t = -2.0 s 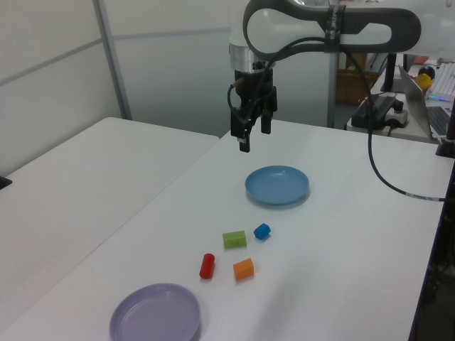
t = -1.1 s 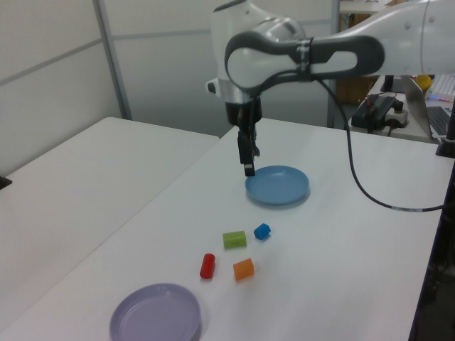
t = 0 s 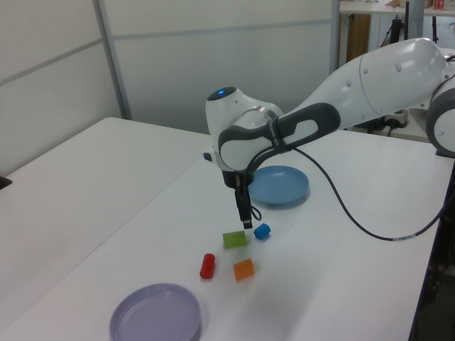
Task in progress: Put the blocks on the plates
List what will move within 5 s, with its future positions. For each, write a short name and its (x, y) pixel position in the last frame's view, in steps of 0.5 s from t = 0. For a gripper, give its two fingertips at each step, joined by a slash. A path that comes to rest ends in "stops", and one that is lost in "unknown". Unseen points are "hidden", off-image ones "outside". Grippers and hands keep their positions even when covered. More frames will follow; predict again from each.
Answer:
green block: (235, 240) (235, 240) (235, 241) (238, 221) (253, 193) (273, 181) (280, 186) (280, 188) (280, 188) (280, 188) hidden
gripper: (246, 207)/(249, 227) (243, 220)/(245, 241) (238, 237)/(238, 250) (237, 225)/(237, 232) (254, 183)/(252, 189) (282, 175)/(279, 180) (283, 179)/(279, 185) (275, 162)/(265, 178) (243, 201)/(243, 219) (243, 240)/(253, 261) (247, 255)/(255, 271)

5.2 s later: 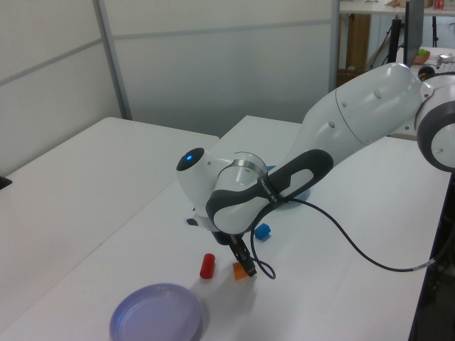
orange block: (243, 269) (241, 251) (245, 205) (255, 171) (267, 170) (270, 177) (266, 178) (266, 178) hidden hidden hidden
blue block: (262, 232) (262, 232) (262, 232) (262, 232) (262, 232) (262, 232) (262, 232) (262, 232) (262, 232) (261, 231) (244, 228)
gripper: (246, 260)/(254, 274) (245, 255)/(249, 263) (255, 201)/(254, 208) (256, 170)/(251, 176) (279, 170)/(273, 175) (284, 170)/(273, 181) (289, 158)/(272, 171) (286, 196)/(266, 211) (273, 223)/(253, 240) (263, 230)/(253, 239) (256, 219)/(248, 226)

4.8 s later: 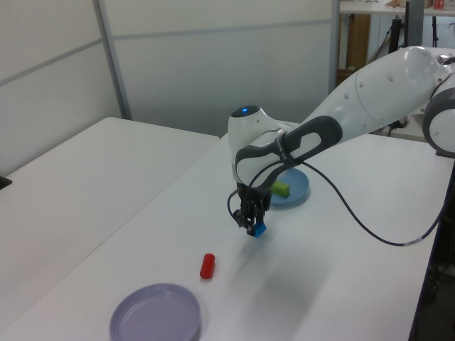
blue block: (258, 229) (218, 228) (179, 294) (173, 314) stops
gripper: (260, 227)/(252, 234) (221, 224)/(213, 232) (179, 289)/(172, 300) (174, 298)/(165, 314) (177, 269)/(157, 296) (205, 235)/(197, 259) (216, 244)/(216, 268) (222, 251)/(221, 271) (221, 254)/(220, 273) (216, 249)/(213, 273) (209, 261)/(207, 283)

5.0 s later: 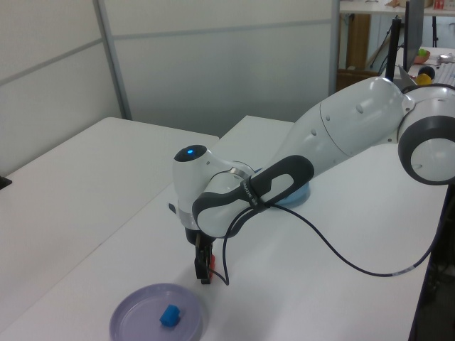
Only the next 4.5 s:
red cylinder block: (208, 267) (200, 267) (173, 288) (156, 311) (146, 310) (137, 308) stops
gripper: (209, 261)/(207, 283) (205, 255)/(202, 272) (176, 279)/(169, 299) (158, 304)/(148, 325) (159, 289)/(141, 317) (205, 219)/(182, 241) (264, 150)/(241, 169) (274, 143)/(254, 159) (272, 148)/(252, 165) unknown

